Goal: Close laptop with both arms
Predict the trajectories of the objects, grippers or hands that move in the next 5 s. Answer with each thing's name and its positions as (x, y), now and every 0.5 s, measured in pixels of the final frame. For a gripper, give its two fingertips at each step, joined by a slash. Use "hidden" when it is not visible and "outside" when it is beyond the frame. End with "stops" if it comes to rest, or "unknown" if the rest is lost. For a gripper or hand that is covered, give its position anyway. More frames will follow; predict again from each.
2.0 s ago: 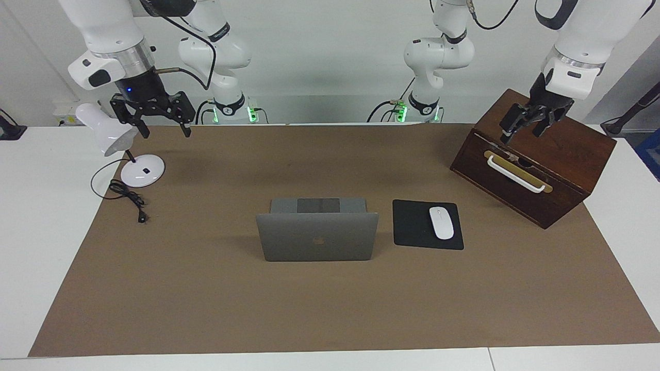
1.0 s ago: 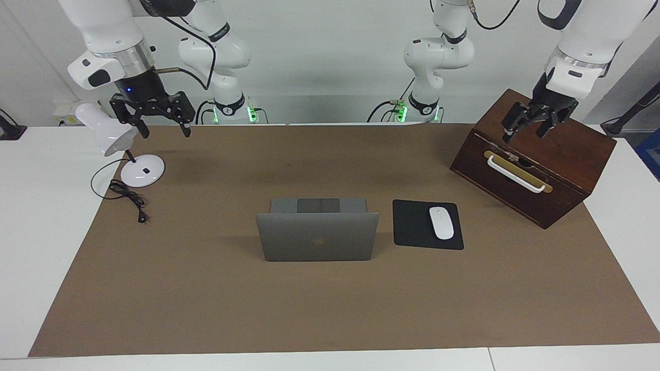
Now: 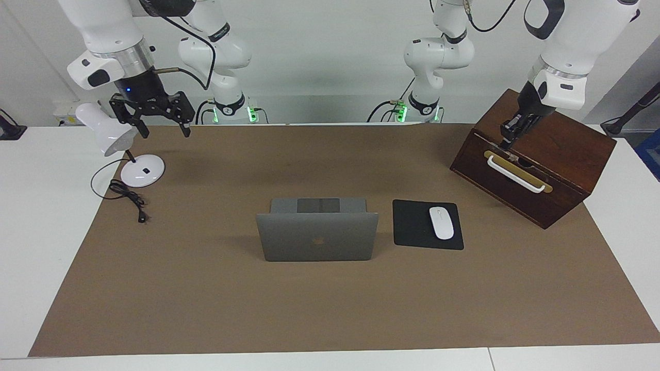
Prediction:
robot's left gripper: (506, 146)/(506, 146) (484, 147)/(484, 147) (463, 160)/(463, 160) (442, 183)/(442, 183) (422, 193)/(422, 193) (395, 202)/(395, 201) (371, 205)/(370, 205) (363, 208)/(363, 207) stops
robot's right gripper: (148, 136)/(186, 135) (162, 140)/(176, 139) (168, 145)/(168, 145) (186, 153)/(186, 153) (199, 160)/(199, 159) (230, 178)/(231, 178) (259, 201)/(259, 201) (286, 225)/(286, 225) (301, 242)/(302, 242) (311, 244)/(311, 244) (313, 249)/(313, 249)

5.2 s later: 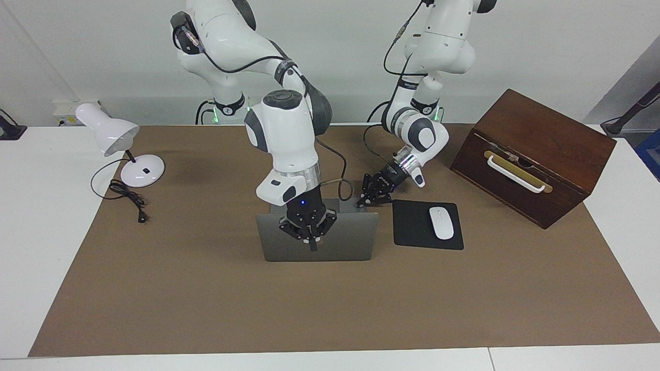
robot's right gripper: (313, 252)/(313, 252) (318, 246)/(318, 246) (320, 241)/(320, 241) (319, 237)/(319, 237) (323, 231)/(324, 231) stops

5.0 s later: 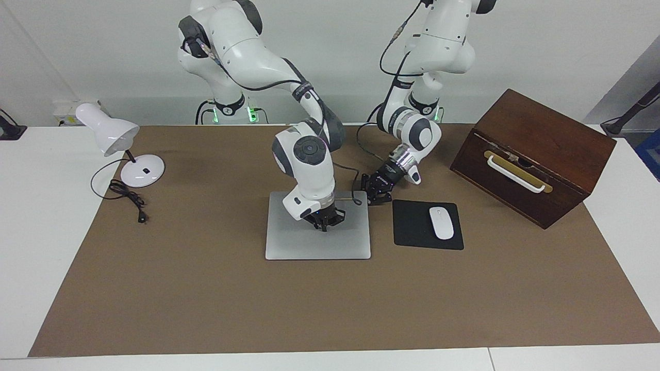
robot's left gripper: (360, 209)/(360, 209) (360, 209)/(360, 209) (360, 209)/(360, 209) (361, 209)/(360, 209) (363, 209)/(363, 209) (365, 209)/(365, 208) (370, 207)/(370, 207) (371, 207)/(371, 207) (371, 207)/(371, 207) (374, 207)/(374, 207) (393, 194)/(393, 194)
robot's right gripper: (325, 229)/(325, 229) (325, 230)/(325, 230) (325, 223)/(326, 223) (320, 213)/(321, 213) (287, 212)/(287, 212) (242, 195)/(242, 195) (209, 178)/(209, 178) (193, 157)/(193, 157) (174, 147)/(181, 147) (150, 129)/(190, 128) (150, 127)/(191, 126)

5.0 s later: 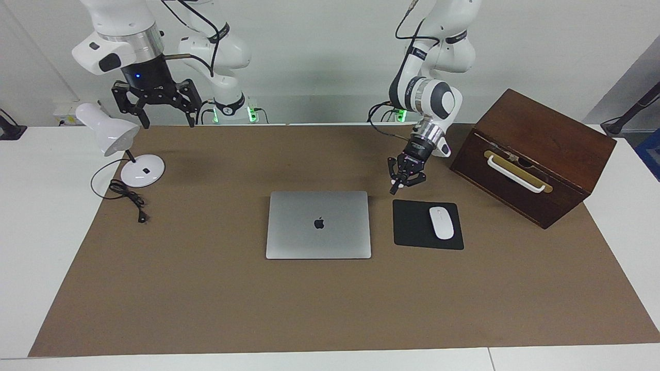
robot's left gripper: (393, 194)/(393, 194) (393, 195)/(393, 195) (410, 199)/(410, 199) (438, 207)/(438, 207) (470, 217)/(470, 217) (491, 223)/(491, 223) (513, 227)/(513, 227) (539, 229)/(539, 229) (529, 237)/(529, 237) (521, 234)/(521, 234) (503, 211)/(503, 211)
robot's right gripper: (149, 127)/(191, 126) (144, 138)/(185, 137) stops

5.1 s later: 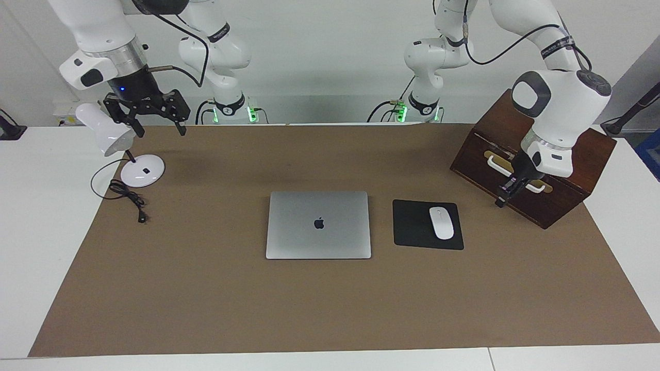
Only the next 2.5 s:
robot's left gripper: (501, 205)/(501, 205) (500, 189)/(507, 185) (482, 163)/(505, 154) (487, 151)/(512, 142) (494, 147)/(522, 139) (496, 155)/(525, 147)

